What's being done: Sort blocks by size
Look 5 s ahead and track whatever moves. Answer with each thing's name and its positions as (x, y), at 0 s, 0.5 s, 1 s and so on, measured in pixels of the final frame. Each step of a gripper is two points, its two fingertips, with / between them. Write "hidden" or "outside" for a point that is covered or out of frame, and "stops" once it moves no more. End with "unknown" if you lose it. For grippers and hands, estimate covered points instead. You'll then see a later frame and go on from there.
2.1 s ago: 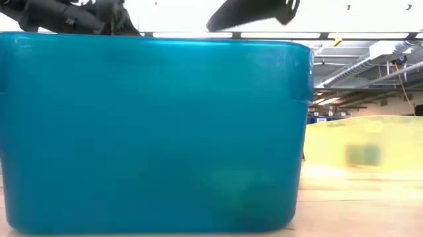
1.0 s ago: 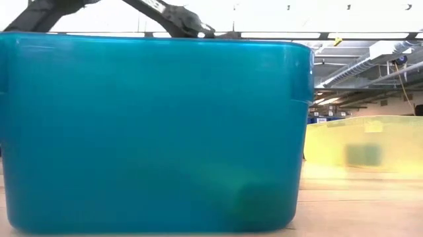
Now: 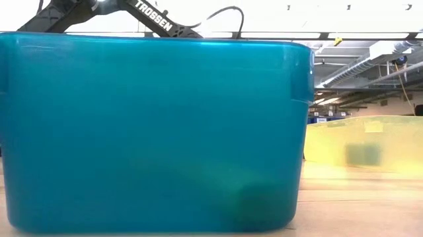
red cube: hidden hidden hidden (326, 103) (340, 153) (344, 155) stops
dark green block: (364, 155) (364, 155) (364, 155) (364, 155) (372, 156) (377, 156) stops
left gripper: (228, 157)/(215, 155) (226, 157)/(215, 155) (290, 108)/(277, 108) (341, 99)/(326, 100) (349, 75)/(329, 74) (261, 51)/(247, 53) (206, 12)/(188, 19) (198, 3)/(182, 10) (198, 1)/(182, 8) (197, 1)/(182, 7) (184, 38)/(172, 42)
right gripper: outside outside outside outside outside outside (277, 8)/(282, 13) (254, 12)/(258, 18) outside outside outside

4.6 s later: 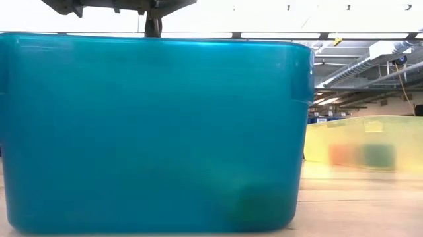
left gripper: (197, 1)/(182, 7) (181, 48)/(169, 51) (171, 72)/(161, 74) (159, 68)/(149, 71) (140, 72)/(131, 75) (132, 72)/(124, 75) (132, 72)/(124, 75) (132, 72)/(124, 75) (132, 72)/(124, 75) (133, 73)/(125, 76) (134, 75)/(126, 78)
right gripper: outside outside outside (229, 32)/(232, 34) (247, 92)/(234, 93) (249, 125)/(233, 124) (234, 148)/(220, 146) (226, 158)/(215, 155) (225, 144)/(215, 142) (237, 95)/(233, 97) (255, 43)/(262, 50)

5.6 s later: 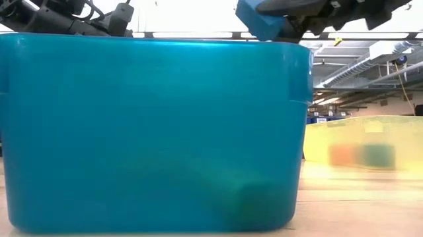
left gripper: (135, 80)/(127, 82) (135, 82)/(127, 84) (129, 100)/(120, 101) (122, 124)/(110, 124) (118, 137)/(91, 137) (109, 150)/(79, 150) (106, 164)/(79, 164) (118, 147)/(98, 147) (165, 92)/(142, 92) (158, 89)/(139, 90) (147, 89)/(132, 90)
right gripper: (256, 8)/(266, 23) (205, 56)/(215, 63) (233, 45)/(235, 56) (279, 21)/(275, 41) (283, 28)/(281, 46) (281, 29)/(279, 47) (280, 28)/(278, 46) (280, 25)/(277, 44) (280, 19)/(274, 40) (278, 28)/(276, 47) (276, 37)/(277, 54)

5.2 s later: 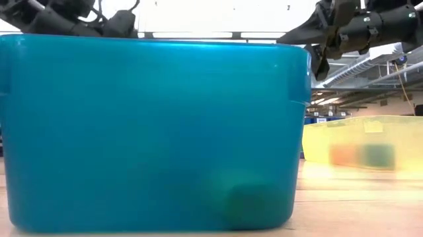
purple block: (295, 151) (295, 151) (295, 151) (295, 151) (295, 151) hidden (201, 48) (168, 110) (139, 195) (140, 207) (140, 207)
left gripper: (142, 89)/(129, 91) (111, 114)/(101, 115) (106, 118)/(96, 118) (106, 118)/(96, 118) (106, 118)/(96, 118) (106, 118)/(96, 118) (106, 118)/(96, 118) (109, 120)/(98, 120) (110, 131)/(90, 131) (117, 150)/(92, 150) (122, 161)/(96, 161)
right gripper: (276, 41)/(278, 58) (277, 85)/(275, 92) (286, 122)/(274, 123) (292, 142)/(279, 142) (296, 153)/(284, 151) (287, 136)/(277, 136) (225, 69)/(229, 78) (180, 42)/(183, 39) (190, 20)/(179, 29) (205, 15)/(201, 39) (213, 20)/(210, 44)

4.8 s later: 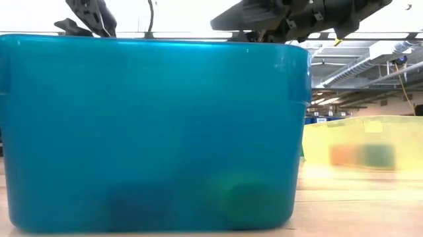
left gripper: (122, 161)/(96, 161) (119, 161)/(95, 161) (114, 161)/(93, 161) (118, 159)/(97, 159) (128, 156)/(103, 156) (135, 142)/(109, 142) (135, 141)/(109, 141) (135, 161)/(109, 161) (134, 164)/(111, 164) (143, 153)/(125, 153) (202, 97)/(186, 98)
right gripper: (210, 24)/(211, 47) (213, 18)/(209, 43) (212, 16)/(207, 41) (219, 11)/(213, 29) (230, 3)/(223, 10) (245, 0)/(238, 0) outside outside outside outside outside

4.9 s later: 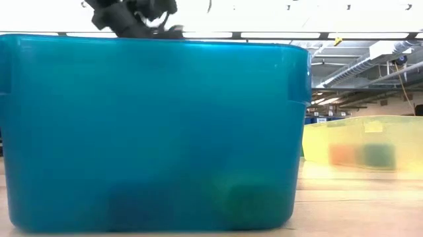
crimson block: hidden hidden (331, 95) (338, 116) (327, 153) stops
left gripper: (185, 105)/(169, 105) (268, 66)/(254, 68) (346, 88)/(329, 91) (358, 106)/(330, 113) (327, 84)/(307, 90) (240, 88)/(223, 93) (152, 92)/(139, 95) (145, 91)/(132, 94) stops
right gripper: outside outside outside outside outside outside (268, 66)/(258, 61) (307, 122)/(291, 122) (309, 149)/(292, 148) (303, 145)/(291, 144) (297, 118)/(286, 118)

